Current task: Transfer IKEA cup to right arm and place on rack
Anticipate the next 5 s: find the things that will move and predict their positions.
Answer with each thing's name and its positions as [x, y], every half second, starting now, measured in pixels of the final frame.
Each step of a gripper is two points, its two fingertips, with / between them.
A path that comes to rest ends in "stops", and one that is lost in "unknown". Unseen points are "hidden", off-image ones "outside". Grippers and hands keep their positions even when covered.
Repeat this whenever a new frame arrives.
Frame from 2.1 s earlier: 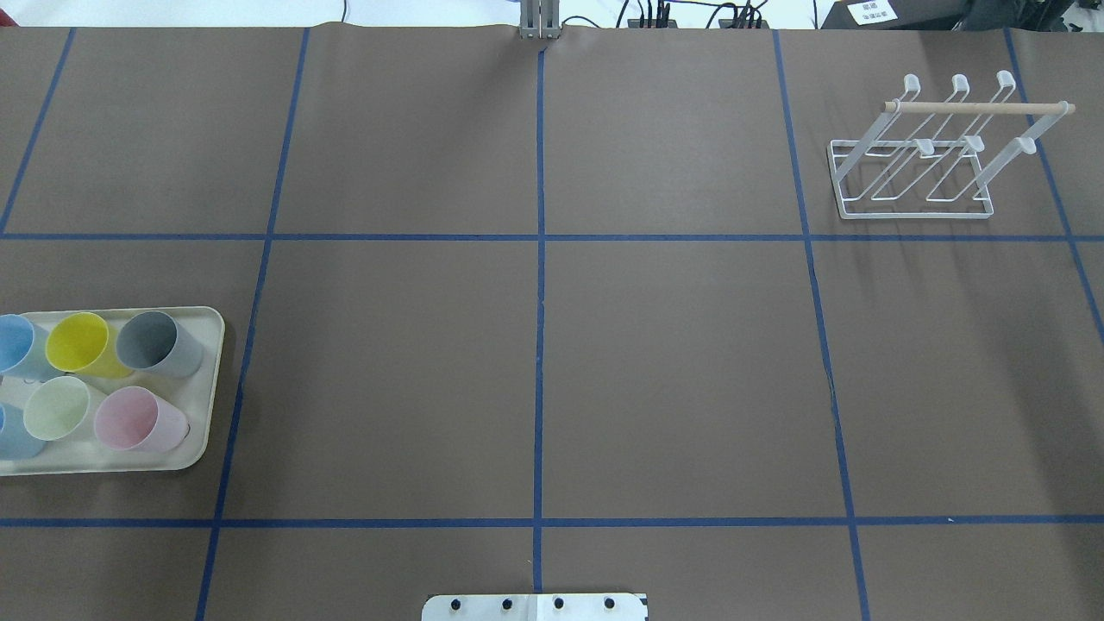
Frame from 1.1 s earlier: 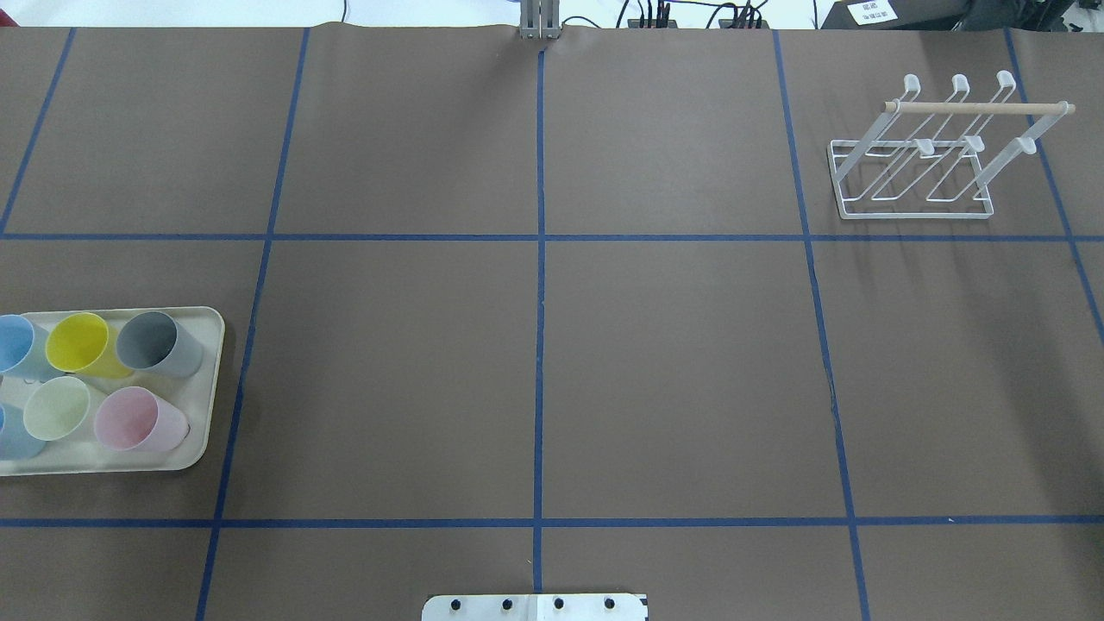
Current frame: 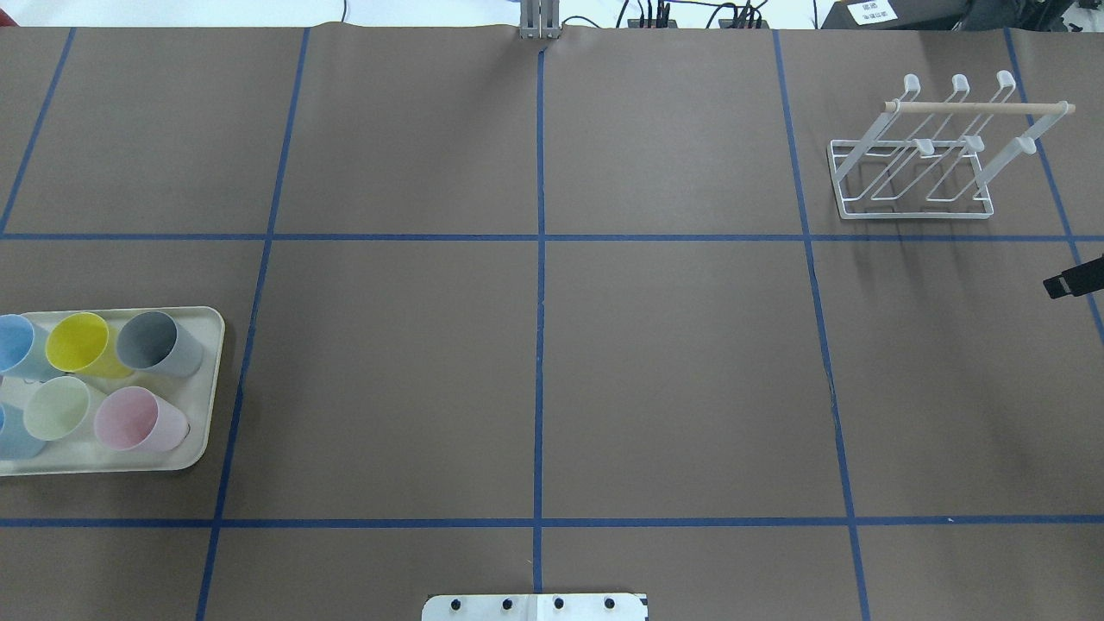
light blue cup: [24, 347] [24, 347] [24, 347] [24, 347] [24, 347] [24, 347] [24, 347] [22, 343] [17, 331] [7, 281] [12, 199]
robot's right gripper: [1049, 289]/outside [985, 308]/[1050, 287] [980, 310]/[1045, 290] [979, 311]/[1044, 290] [979, 311]/[1044, 291] [979, 311]/[1044, 291] [980, 311]/[1044, 291] [979, 311]/[1044, 291] [974, 307]/[1039, 286] [953, 281]/[1016, 258] [871, 221]/[928, 190]

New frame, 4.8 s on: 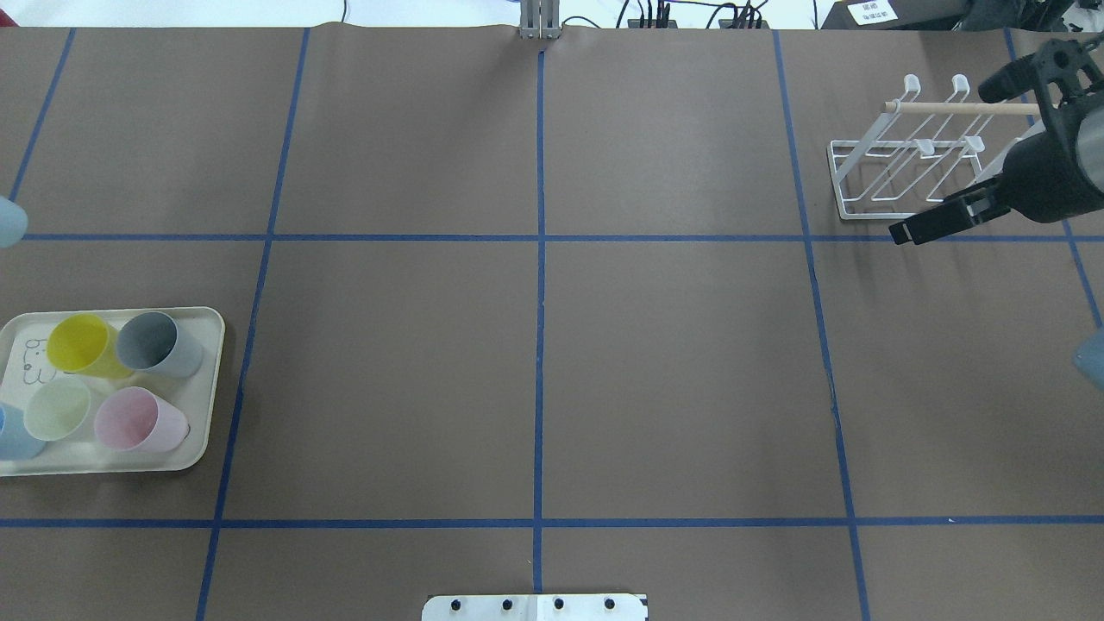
light blue cup: [3, 219] [31, 156] [75, 89] [172, 67] [232, 71] [262, 90] [285, 104] [307, 117] [319, 125] [323, 131] [324, 133]
robot's left gripper: outside outside [20, 102]/[21, 101] [126, 76]/[127, 74] [184, 90]/[185, 88] [207, 108]/[208, 106] [239, 121]/[240, 120] [258, 133]/[259, 131] [269, 145]/[270, 143] stops
robot's right gripper: [898, 237]/[957, 210] [806, 172]/[861, 137] [661, 130]/[719, 84] [543, 139]/[599, 82] [463, 159]/[515, 94] [415, 176]/[470, 105] [362, 195]/[425, 121] [334, 200]/[399, 124] [328, 199]/[391, 118] [326, 201]/[387, 119] [324, 209]/[381, 128]

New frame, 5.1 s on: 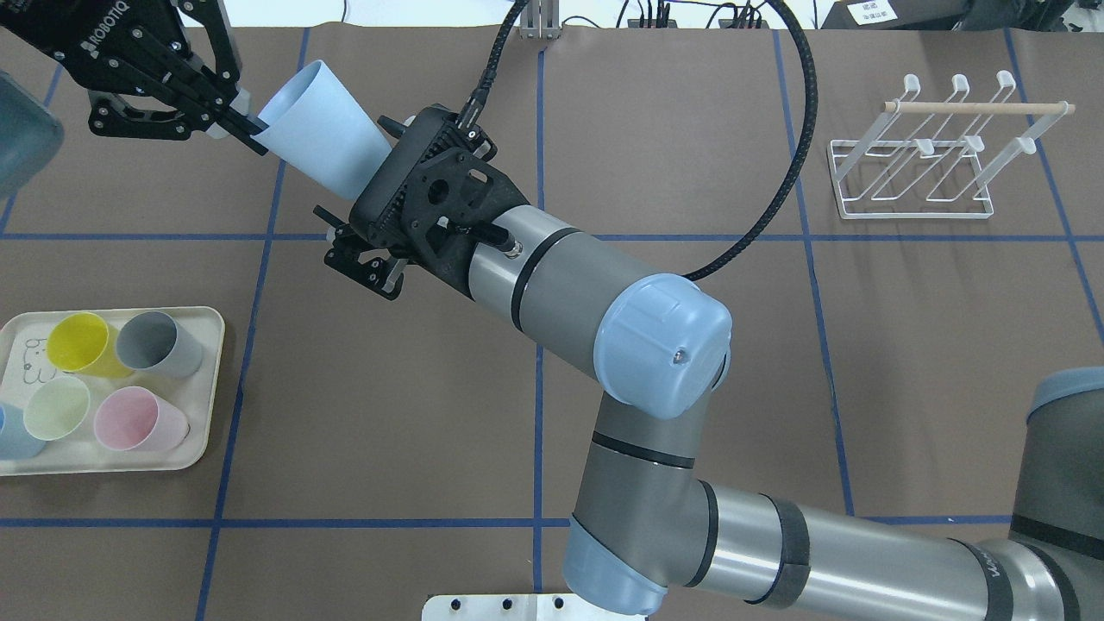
light blue cup: [324, 133] [324, 133] [324, 133] [326, 139] [341, 136] [406, 122] [528, 96] [651, 69] [791, 55] [942, 66] [1013, 82]
robot's left gripper: [272, 146]/[273, 145] [272, 146]/[274, 145] [273, 147]/[274, 145] [267, 156]/[290, 129] [220, 145]/[278, 75] [181, 94]/[235, 16] [116, 105]/[172, 43] [61, 125]/[119, 97] outside/[46, 120] outside outside
robot's right gripper: [323, 209]/[381, 129] [322, 208]/[378, 128] [327, 200]/[377, 130] [335, 198]/[376, 140] [348, 198]/[388, 140] [416, 185]/[456, 126] [525, 144]/[559, 88] [678, 114]/[703, 53] [815, 94]/[828, 32] [986, 81]/[975, 23] [1083, 76]/[1046, 32]

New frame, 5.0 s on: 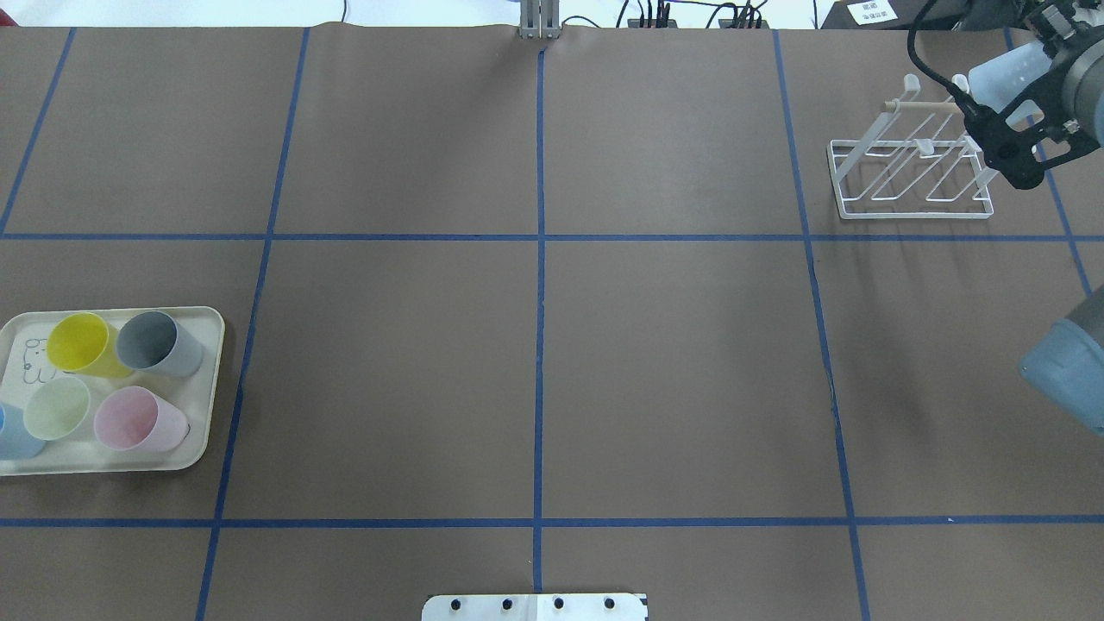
light blue cup: [1013, 81] [1029, 100] [1027, 110] [1015, 120] [1007, 121] [1004, 122] [1002, 121] [1000, 119] [997, 119] [991, 127] [985, 133]
robot's right gripper: [1081, 76]/[1045, 32] outside/[1061, 46] [1102, 95]/[1054, 65] [1075, 108]/[1025, 81] [1064, 115]/[1014, 90] [1057, 115]/[1008, 91] [1046, 108]/[997, 84] [1050, 108]/[1001, 85] [1048, 109]/[999, 86] [1039, 115]/[990, 93] [1033, 120]/[985, 98]

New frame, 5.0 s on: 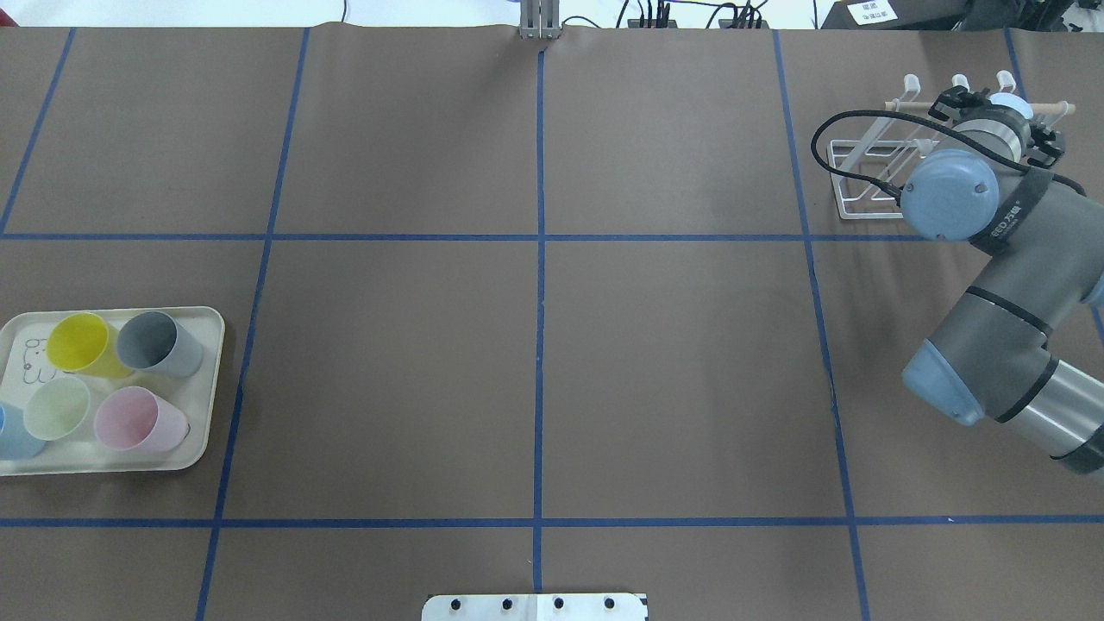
light blue cup: [985, 133] [983, 136] hidden hidden [957, 164] stops
robot's left gripper: outside outside outside outside outside outside outside/[35, 266] [14, 294]/[78, 312] [30, 313]/[88, 330] [62, 331]/[72, 334] [63, 334]/[64, 334]
robot's right gripper: [1033, 120]/[985, 98] [1030, 125]/[981, 102] [1033, 130]/[966, 97] [1019, 108]/[955, 69] [981, 128]/[945, 66] [908, 168]/[922, 90] [829, 173]/[884, 110] [765, 179]/[828, 131] [755, 186]/[818, 139] stops

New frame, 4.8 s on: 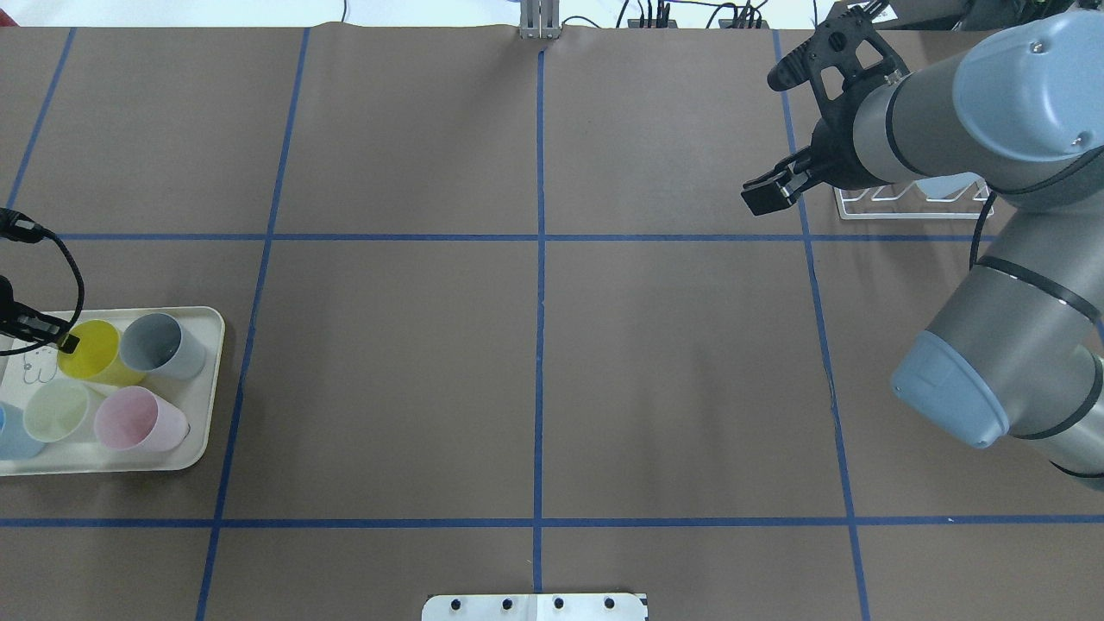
yellow cup: [100, 352] [66, 298] [75, 227] [153, 152] [228, 77] [301, 43] [333, 62] [367, 90] [384, 112] [389, 118] [392, 121]
robot's left gripper: [71, 341]/[73, 342] [17, 294]/[19, 295] [23, 224]/[25, 224] [107, 161]/[109, 160] [184, 90]/[186, 88] [251, 61]/[253, 59] [281, 82]/[283, 80] [314, 109]/[316, 106] [331, 128]/[333, 126] [334, 132]/[337, 130] [338, 136]/[340, 134]
robot's right gripper: [750, 192]/[813, 144] [750, 191]/[812, 144] [720, 201]/[780, 152] [651, 168]/[712, 115] [563, 139]/[619, 86] [476, 154]/[527, 95] [430, 176]/[485, 116] [404, 172]/[461, 111] [392, 176]/[450, 113] [385, 182]/[442, 116] [377, 181]/[434, 112]

